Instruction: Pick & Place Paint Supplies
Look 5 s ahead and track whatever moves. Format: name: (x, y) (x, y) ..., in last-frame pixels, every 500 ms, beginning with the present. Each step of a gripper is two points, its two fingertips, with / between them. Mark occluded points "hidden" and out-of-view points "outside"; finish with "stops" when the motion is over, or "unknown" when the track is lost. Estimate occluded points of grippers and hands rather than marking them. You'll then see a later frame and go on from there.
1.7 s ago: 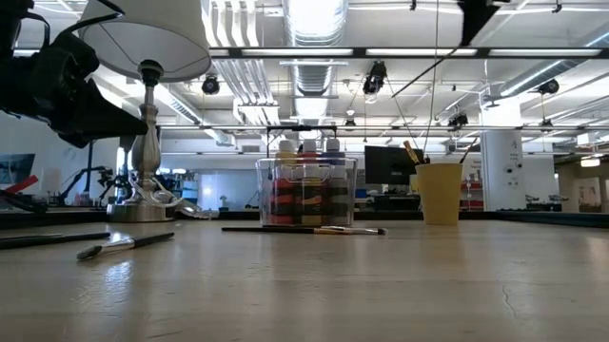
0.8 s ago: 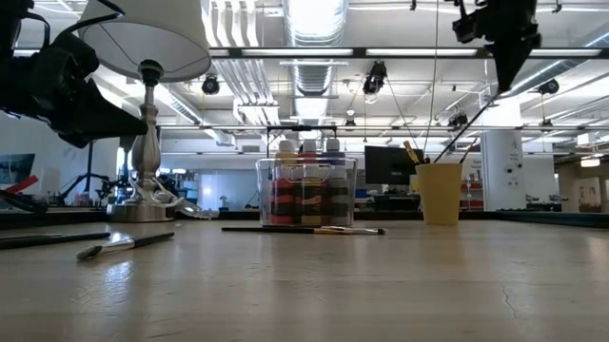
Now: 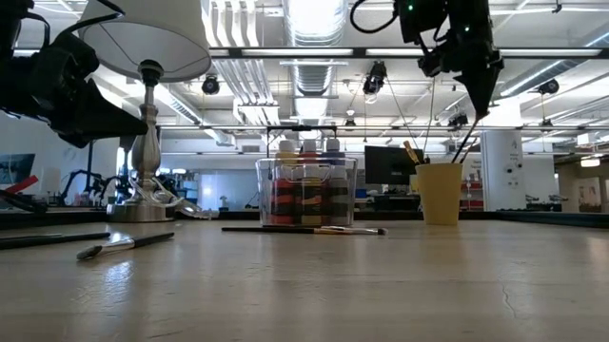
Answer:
fan brush with orange bristles: (456, 157) (453, 166) (451, 173) stops
robot's right gripper: (481, 116)/(481, 116) (478, 127)/(478, 127) (476, 131)/(476, 131) (474, 131)/(476, 129) (422, 80)/(429, 82) (396, 63)/(398, 67) (384, 147)/(384, 147) (384, 196)/(385, 195) (383, 219)/(385, 217) (379, 226)/(382, 225) (381, 243)/(382, 241)

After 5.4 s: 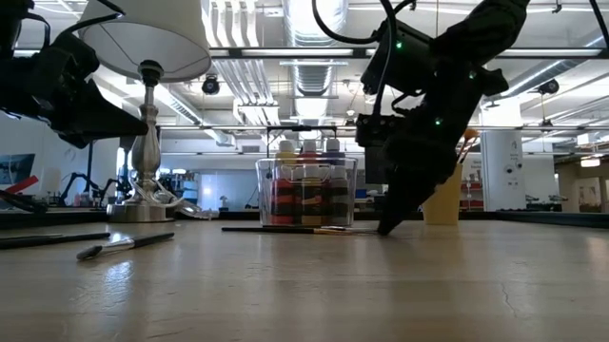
black brush with wide dark bristles: (334, 229) (365, 153) (381, 96) (393, 76) (411, 70) (449, 103) (473, 128) (450, 119) (444, 86) (429, 80) (445, 91)
robot's right gripper: (388, 241)/(388, 241) (408, 167)/(408, 167) (429, 71)/(429, 71) (424, 69)/(424, 69) (448, 56)/(448, 56) (501, 73)/(501, 73) (513, 109)/(513, 109) (480, 103)/(480, 103) (469, 60)/(469, 60) (451, 51)/(451, 51) (467, 61)/(467, 61)

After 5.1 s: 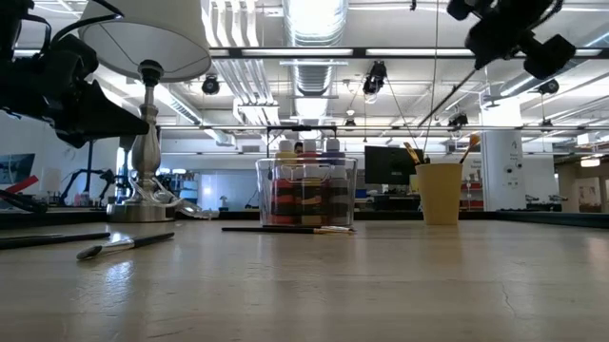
black brush with wide dark bristles: (450, 94) (463, 123) (460, 134) (450, 162) (446, 171) (448, 178) stops
robot's right gripper: (475, 67)/(475, 67) (485, 89)/(485, 89) (474, 103)/(474, 103) (468, 120)/(468, 120) (465, 125)/(464, 125) (466, 116)/(453, 108) (450, 55)/(443, 41) outside outside (353, 75)/(352, 79) (347, 145)/(347, 149)

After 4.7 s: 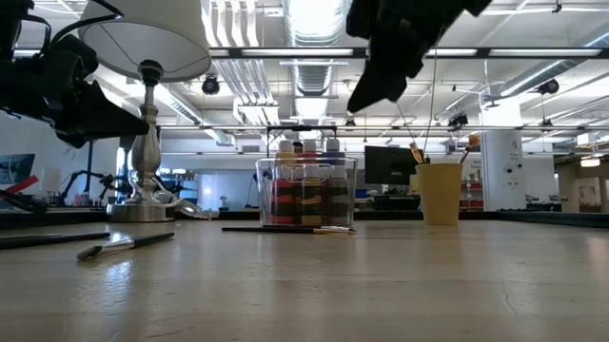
black brush with silver ferrule and small tip: (307, 227) (307, 227) (307, 227) (307, 227) (306, 226) (283, 195) (325, 228) stops
flat brush with gold ferrule: (286, 231) (286, 231) (286, 231) (286, 231) (286, 231) (286, 231) (270, 234) (258, 234) (251, 235) stops
robot's right gripper: (351, 106)/(351, 110) (346, 175)/(349, 177) (346, 222)/(349, 220) (352, 233)/(355, 231) (357, 235)/(357, 235) (319, 166)/(320, 166) (330, 109)/(330, 109) (391, 177)/(391, 177) (383, 192)/(379, 190) (375, 199)/(371, 196) (376, 217)/(373, 214)

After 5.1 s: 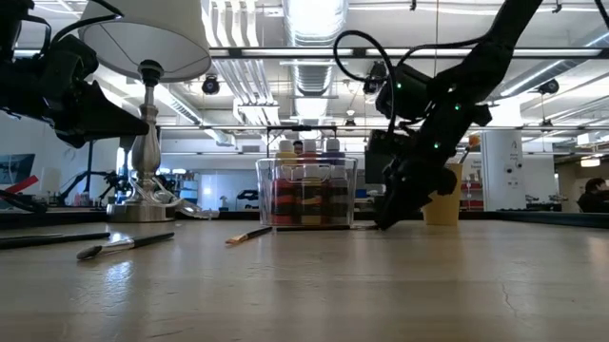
black brush with silver ferrule and small tip: (327, 228) (327, 228) (329, 222) (335, 209) (330, 191) (326, 144) (356, 100) (415, 85) (430, 101) (450, 106) (465, 129)
robot's right gripper: (379, 229)/(376, 225) (377, 236)/(375, 233) (382, 239)/(382, 238) (387, 232)/(387, 232) (382, 201)/(382, 201) (353, 160)/(353, 160) (411, 91)/(411, 91) (453, 70)/(453, 70) (460, 80)/(460, 80) (480, 76)/(480, 76) (494, 97)/(494, 97)

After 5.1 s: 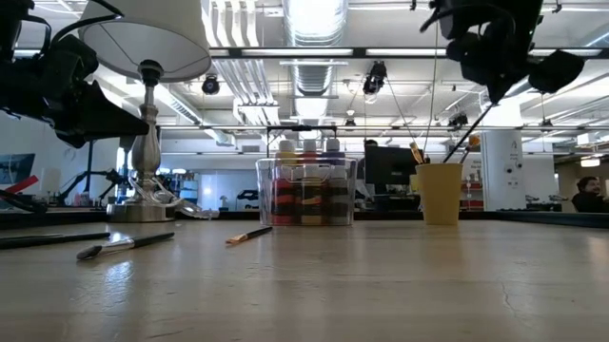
black brush with silver ferrule and small tip: (467, 135) (452, 143) (443, 166) (443, 179) stops
robot's right gripper: (493, 101)/(493, 101) (470, 112)/(470, 112) (458, 133)/(458, 133) (456, 139)/(454, 138) (454, 122)/(441, 116) (453, 76)/(452, 65) (464, 24)/(471, 15) (394, 9)/(401, 7) (348, 0)/(352, 3) (408, 85)/(407, 86) (462, 87)/(462, 88)

